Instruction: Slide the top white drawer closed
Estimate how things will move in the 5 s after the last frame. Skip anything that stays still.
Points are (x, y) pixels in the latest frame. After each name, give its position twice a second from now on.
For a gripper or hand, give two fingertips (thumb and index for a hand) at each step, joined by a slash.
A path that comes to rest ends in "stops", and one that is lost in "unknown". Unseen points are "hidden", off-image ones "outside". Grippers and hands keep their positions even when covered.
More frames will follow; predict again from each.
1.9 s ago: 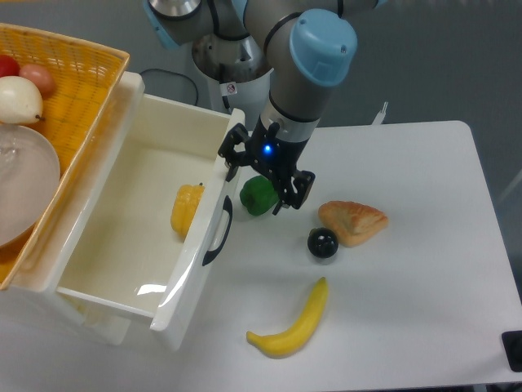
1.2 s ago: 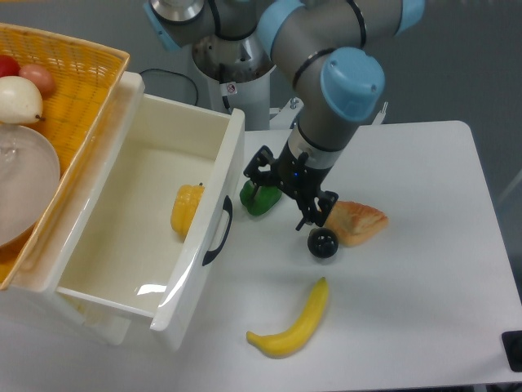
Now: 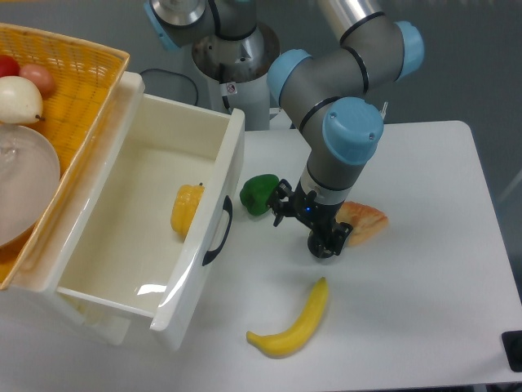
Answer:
white top drawer: (152, 217) (152, 217) (152, 217) (152, 217) (152, 217) (150, 217) (146, 217) (141, 215) (136, 214) (132, 213) (129, 212)
yellow bell pepper: (188, 211) (188, 211) (188, 211) (188, 211) (188, 211) (187, 211) (182, 210) (176, 209) (171, 207) (167, 206) (165, 205)
gripper: (315, 254)/(275, 225) (318, 253)/(278, 226) (315, 258)/(270, 241) (295, 264)/(250, 249) (292, 266)/(246, 250) (284, 267)/(240, 251) (280, 266)/(234, 249) (269, 267)/(224, 249) (271, 268)/(225, 250) (263, 263)/(218, 244) (250, 261)/(205, 241)

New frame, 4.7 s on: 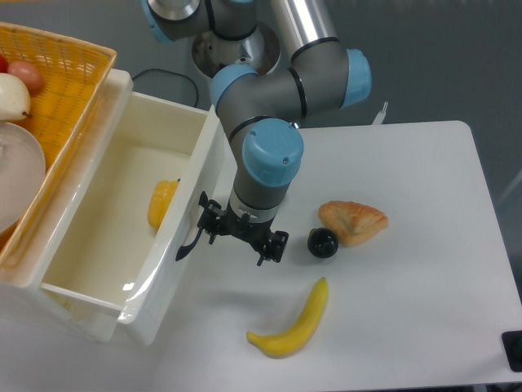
white top drawer: (130, 212) (129, 212) (127, 212) (127, 212) (127, 212) (123, 210) (118, 207) (110, 204) (103, 201) (97, 199) (91, 198)
yellow bell pepper: (166, 205) (164, 205) (163, 204) (162, 204) (162, 204) (157, 202) (149, 199) (137, 195) (125, 191) hidden hidden
gripper: (256, 262)/(211, 242) (270, 263)/(224, 245) (284, 270)/(238, 253) (268, 274)/(225, 256) (258, 274)/(216, 254) (245, 273)/(203, 252) (238, 271)/(196, 250) (225, 266)/(183, 244) (210, 262)/(169, 238) (199, 261)/(158, 236) (190, 258)/(149, 232)

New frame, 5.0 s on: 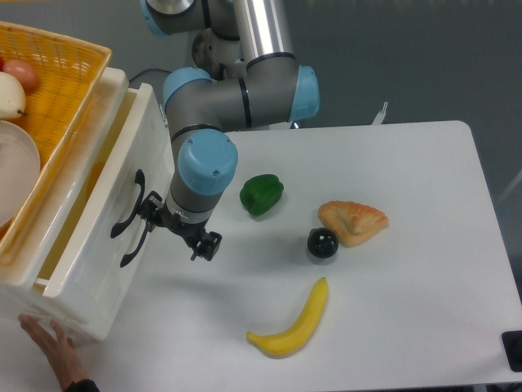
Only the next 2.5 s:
human hand: (23, 326)/(20, 315) (23, 326)/(21, 315) (24, 326)/(22, 316) (25, 326)/(24, 316) (30, 352)/(28, 327) (70, 329)/(103, 289)
gripper: (190, 258)/(149, 232) (180, 255)/(141, 228) (174, 254)/(134, 227) (196, 260)/(155, 234) (258, 265)/(221, 232) (310, 239)/(273, 205)

